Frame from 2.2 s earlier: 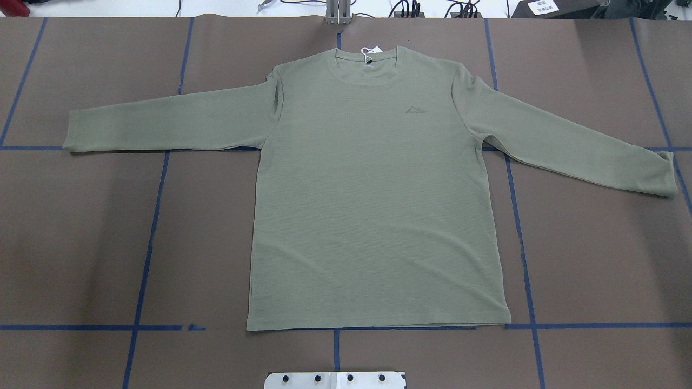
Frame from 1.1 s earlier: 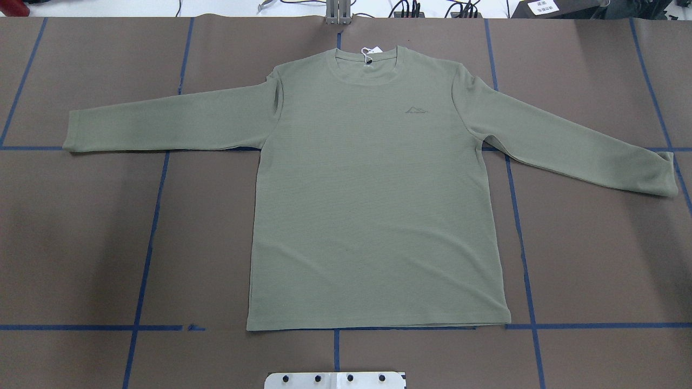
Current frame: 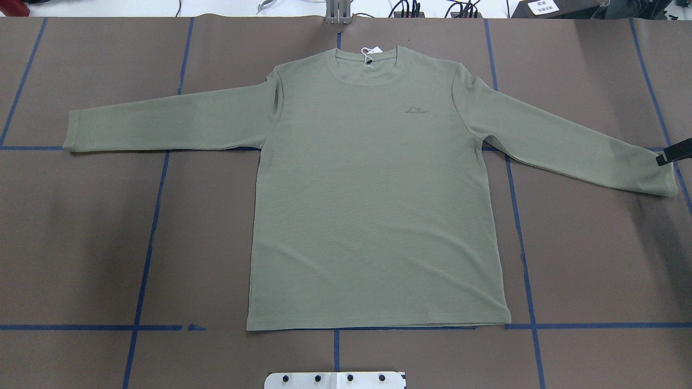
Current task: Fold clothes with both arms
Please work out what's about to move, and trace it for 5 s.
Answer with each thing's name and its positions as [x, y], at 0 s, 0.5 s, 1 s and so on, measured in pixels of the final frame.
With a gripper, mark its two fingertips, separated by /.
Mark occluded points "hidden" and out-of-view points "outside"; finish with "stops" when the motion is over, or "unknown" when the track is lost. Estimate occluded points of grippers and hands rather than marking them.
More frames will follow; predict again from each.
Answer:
sage green long-sleeve shirt: [374, 186] [374, 186] [374, 186] [374, 186] [374, 186] [374, 186] [374, 186] [372, 185] [364, 185] [357, 186] [351, 187]
robot's right gripper: [660, 162]/outside [657, 168]/[691, 164] [653, 167]/[688, 163] [649, 169]/[684, 166] [650, 171]/[683, 168] [656, 172]/[668, 171] [658, 168]/[659, 168] [631, 147]/[632, 147] [552, 111]/[553, 112] [435, 82]/[436, 82] [333, 86]/[334, 86]

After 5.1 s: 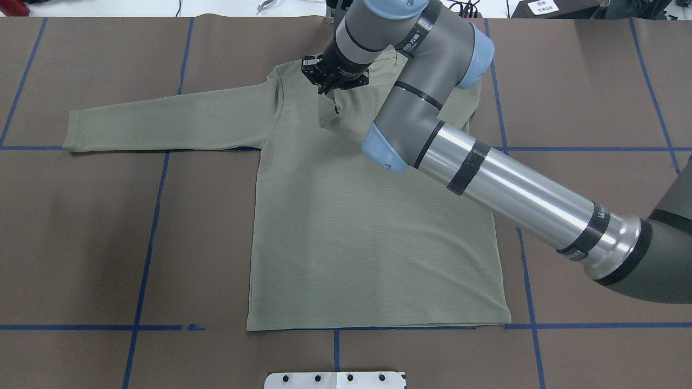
robot's left gripper: outside outside outside outside outside/[30, 113] [38, 117]/[77, 117] [51, 115]/[88, 115] [50, 121]/[87, 121] [49, 123]/[86, 123] [51, 125]/[88, 126] [57, 129]/[93, 129]
robot's right gripper: [322, 90]/[324, 90] [295, 104]/[296, 104] [256, 112]/[273, 113] [249, 109]/[291, 114] [320, 98]/[363, 104] [451, 93]/[493, 94] [526, 102]/[568, 101] [545, 109]/[587, 108] stops

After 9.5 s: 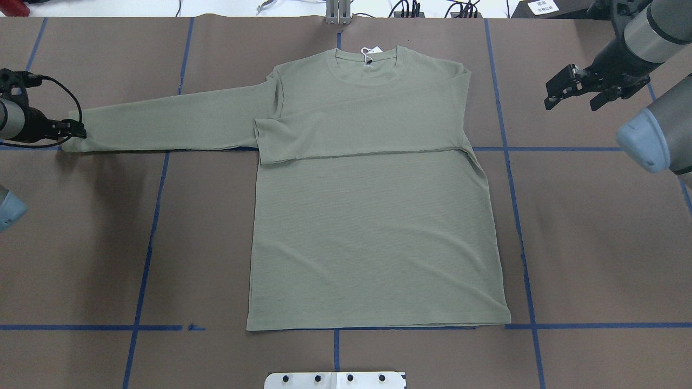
sage green long-sleeve shirt: [348, 188] [348, 188] [348, 188] [350, 188] [354, 188] [360, 190] [370, 193] stops
robot's left gripper: [57, 136]/[84, 134] [67, 135]/[79, 134] [75, 131]/[76, 131] [80, 110]/[81, 110] [105, 63]/[106, 63] [181, 50]/[182, 50] [285, 89]/[286, 88] [384, 111]/[385, 110] [421, 135]/[422, 135] [438, 148]/[439, 147] [457, 169]/[462, 165]
robot's right gripper: [547, 107]/[589, 107] [548, 107]/[590, 108] [548, 107]/[590, 108] [566, 114]/[609, 115] [607, 132]/[651, 135] [633, 141]/[678, 143] stops

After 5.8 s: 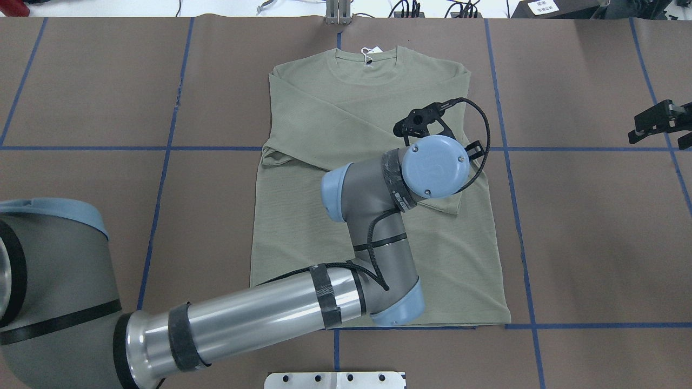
robot's left gripper: [427, 175]/[467, 156] [368, 163]/[412, 151] [289, 171]/[334, 170] [264, 180]/[308, 184] [254, 185]/[299, 187] [255, 184]/[300, 186] [254, 182]/[301, 185] [254, 183]/[301, 186] [254, 183]/[301, 186] [254, 187]/[301, 190] [261, 249]/[305, 248]
robot's right gripper: [632, 141]/[677, 146] [611, 166]/[655, 171] [570, 205]/[613, 209] [507, 251]/[550, 255] [478, 286]/[520, 289] [481, 291]/[522, 294] [480, 300]/[520, 303] [486, 304]/[513, 306] [496, 309]/[504, 310] [499, 309]/[500, 309] [488, 304]/[488, 304]

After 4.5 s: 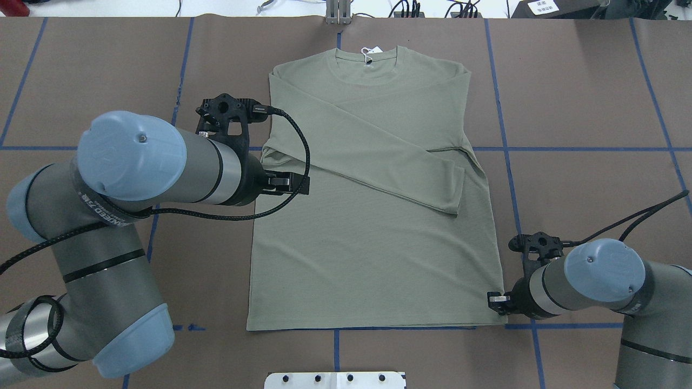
robot's left gripper: [255, 190]/[301, 193] [259, 253]/[304, 252] [239, 282]/[281, 280] [236, 301]/[275, 298] [238, 305]/[273, 302] [238, 308]/[272, 305] [239, 312]/[272, 310] [242, 318]/[271, 316] [248, 321]/[265, 320] [259, 322]/[261, 322] [250, 329]/[252, 328]
robot's right gripper: [498, 309]/[499, 309] [487, 304]/[488, 304] [484, 295]/[486, 296] [484, 293]/[485, 293] [484, 292]/[485, 292] [485, 292]/[486, 292] [485, 291]/[486, 291] [485, 289]/[486, 290] [487, 288]/[488, 288] [489, 286]/[490, 286] [492, 298]/[493, 298]

